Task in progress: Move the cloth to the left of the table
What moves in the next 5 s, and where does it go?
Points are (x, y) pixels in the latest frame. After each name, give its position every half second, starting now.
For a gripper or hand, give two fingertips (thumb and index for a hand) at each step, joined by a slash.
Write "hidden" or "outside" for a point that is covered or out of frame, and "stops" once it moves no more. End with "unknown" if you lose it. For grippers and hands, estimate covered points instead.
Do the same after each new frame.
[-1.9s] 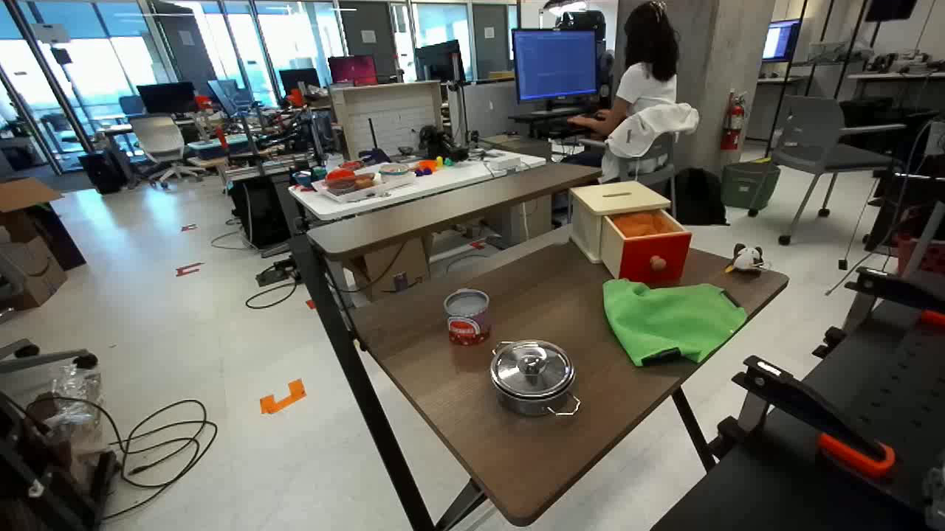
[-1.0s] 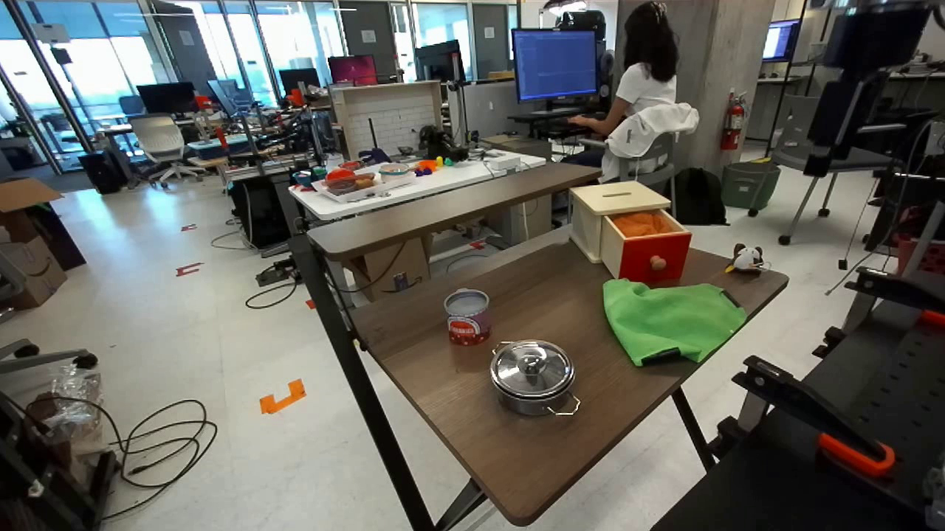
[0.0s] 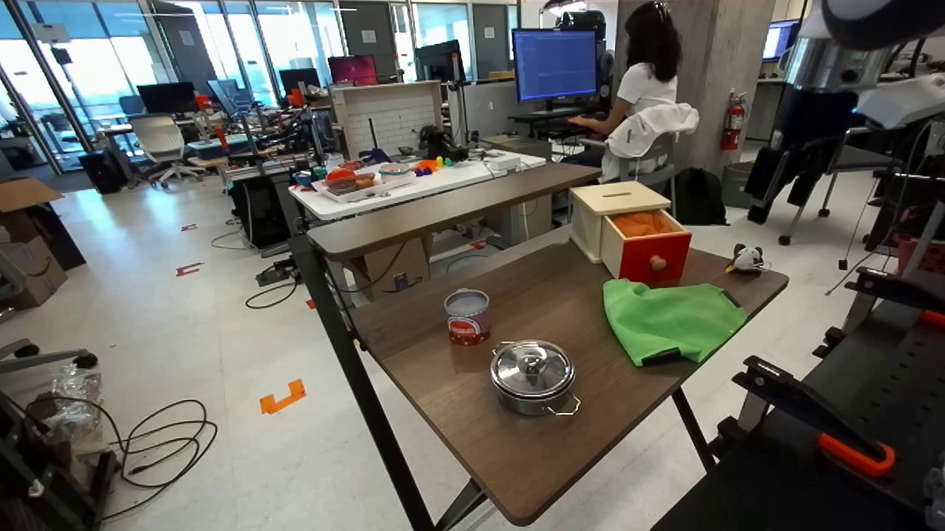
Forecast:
green cloth: (672, 320) (672, 320) (672, 320) (672, 320) (674, 321) (669, 322) (662, 317) (641, 304) (597, 305) (563, 304) (550, 303)
human hand: outside outside outside outside outside outside outside outside (918, 142)/(892, 167) (908, 165)/(879, 188) (907, 174)/(881, 193)
gripper: (795, 205)/(758, 222) (780, 265)/(742, 283) (754, 289)/(717, 306) (753, 284)/(716, 299) (741, 293)/(722, 300) (715, 291)/(713, 292) (669, 278)/(667, 279) (600, 252)/(598, 252) (531, 247)/(530, 247) (488, 243)/(486, 242) (490, 253)/(488, 252)

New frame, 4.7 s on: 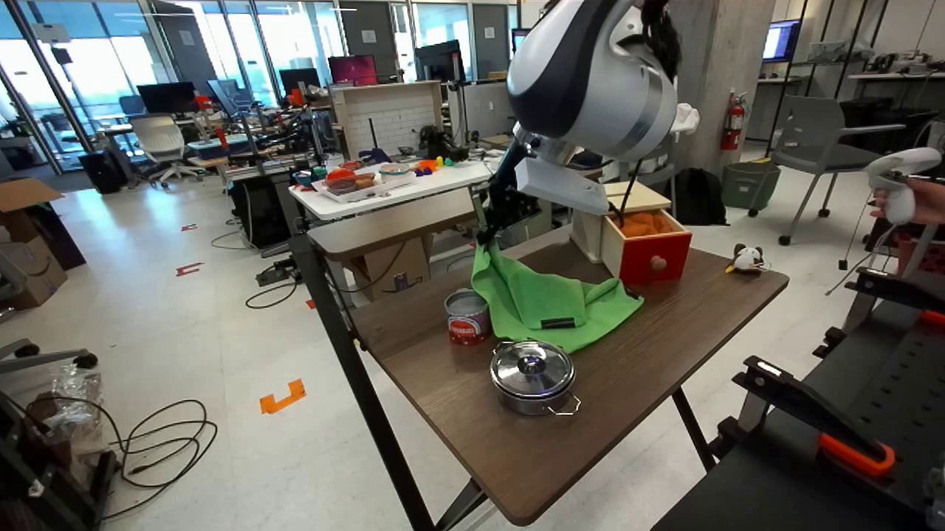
human hand: (901, 180)/(871, 202) (913, 168)/(890, 185) (925, 156)/(908, 169) (936, 144)/(925, 153) (927, 138)/(906, 151) (919, 131)/(887, 149) (911, 129)/(871, 150) (906, 137)/(867, 158) (903, 142)/(865, 162) (907, 138)/(869, 159) (918, 128)/(879, 149)
gripper: (483, 243)/(481, 243) (498, 260)/(485, 259) (509, 260)/(472, 257) (510, 289)/(466, 291) (502, 293)/(459, 297) (485, 295)/(440, 302) (479, 289)/(434, 299) (486, 288)/(442, 300) (485, 303)/(440, 317) (468, 307)/(433, 319) (469, 305)/(432, 318)

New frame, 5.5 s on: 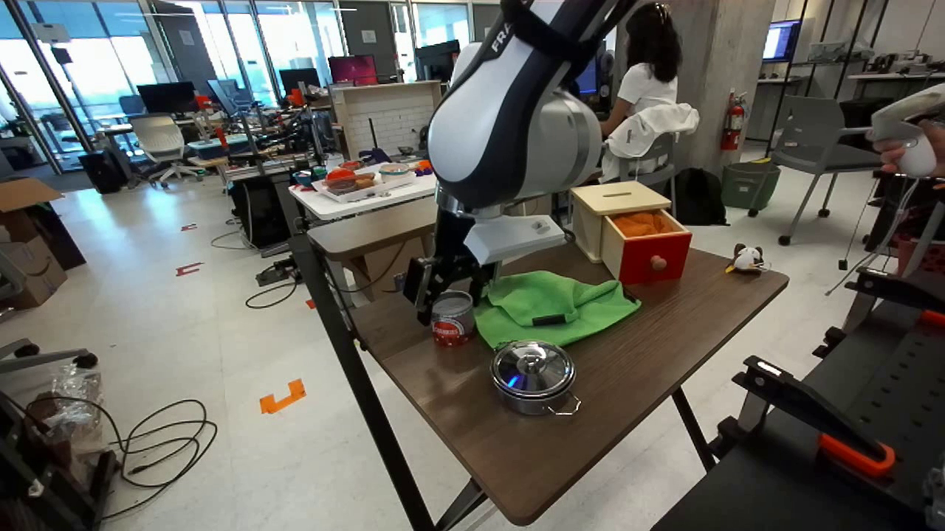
tin can with red label: (452, 317) (448, 318) (453, 309) (479, 286) (570, 271) (662, 256) (714, 259) (722, 276) (720, 287) (714, 291) (710, 294)
human hand: (916, 125)/(876, 146) (919, 118)/(884, 137) (933, 93)/(917, 105) outside outside outside outside outside outside outside outside
gripper: (472, 304)/(427, 322) (465, 309)/(431, 323) (467, 301)/(432, 315) (490, 272)/(454, 284) (598, 233)/(568, 243) (693, 237)/(667, 248) (726, 249)/(703, 260) (735, 266)/(713, 278) (735, 278)/(715, 292) (722, 270)/(697, 289) (682, 229)/(653, 243)

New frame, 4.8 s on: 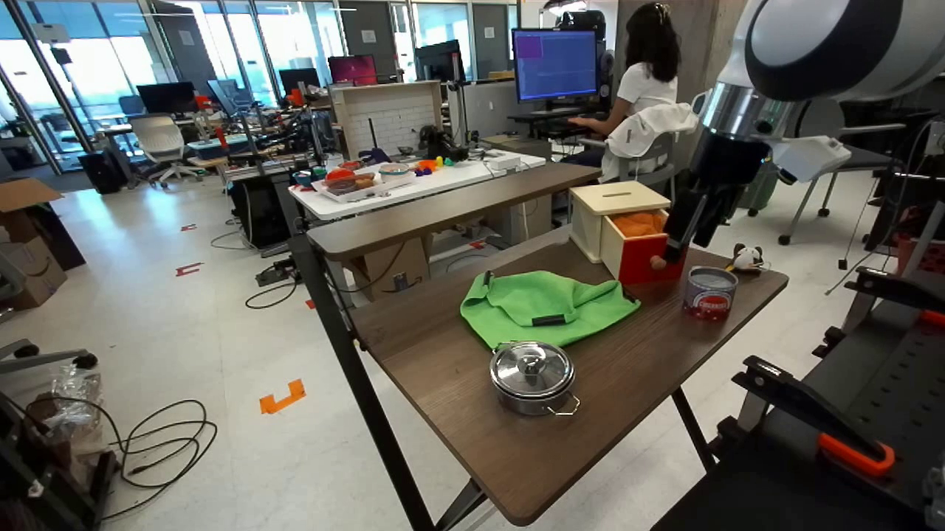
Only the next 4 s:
green cloth: (546, 308) (546, 308) (546, 308) (546, 308) (533, 308) (505, 314) (475, 321) (448, 326) (438, 327)
human hand: outside outside outside outside (930, 199)/(892, 211) (914, 195)/(875, 206) (896, 190)/(857, 201) (888, 173)/(851, 184) (922, 111)/(899, 121)
gripper: (700, 247)/(673, 263) (661, 224)/(628, 236) (619, 251)/(582, 264) (601, 285)/(562, 303) (582, 301)/(543, 318) (558, 309)/(518, 327) (525, 324)/(483, 345) (497, 329)/(453, 350) (487, 328)/(441, 349)

